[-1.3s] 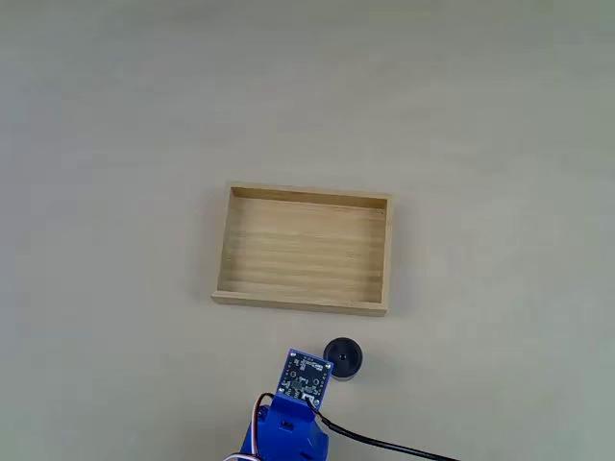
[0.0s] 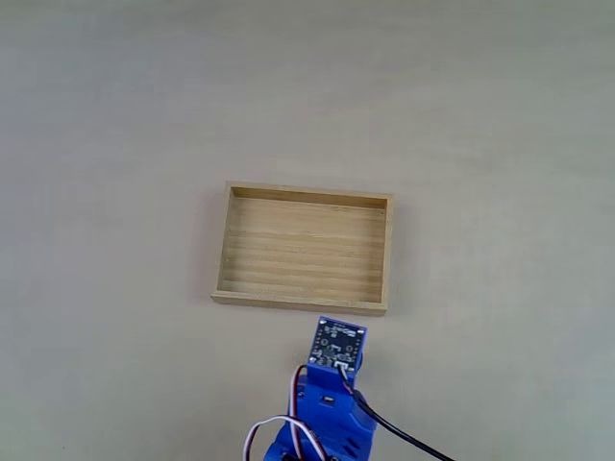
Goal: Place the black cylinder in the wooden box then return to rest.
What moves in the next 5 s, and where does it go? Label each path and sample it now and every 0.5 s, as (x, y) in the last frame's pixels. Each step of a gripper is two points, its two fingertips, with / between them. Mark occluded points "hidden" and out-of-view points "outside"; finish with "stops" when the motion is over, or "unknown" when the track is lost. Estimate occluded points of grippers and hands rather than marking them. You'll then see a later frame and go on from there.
blue robot gripper: (320, 364)/(342, 370) (321, 359)/(362, 368) (321, 356)/(369, 367) (321, 357)/(366, 365) (319, 356)/(355, 362) (296, 318)/(334, 323) (285, 261)/(323, 265) (285, 247)/(322, 251) (285, 250)/(321, 254) (285, 251)/(325, 255) (283, 252)/(332, 255)

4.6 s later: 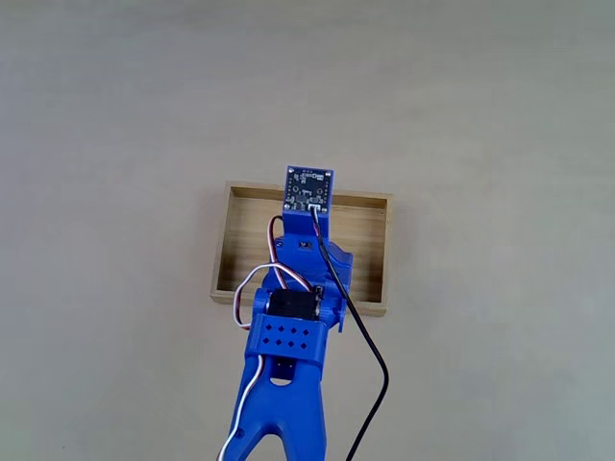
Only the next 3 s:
blue robot gripper: (284, 252)/(326, 255) (285, 250)/(334, 254) (288, 257)/(336, 260) (287, 321)/(323, 326) (291, 378)/(308, 383) (291, 391)/(303, 394) (291, 401)/(299, 402)

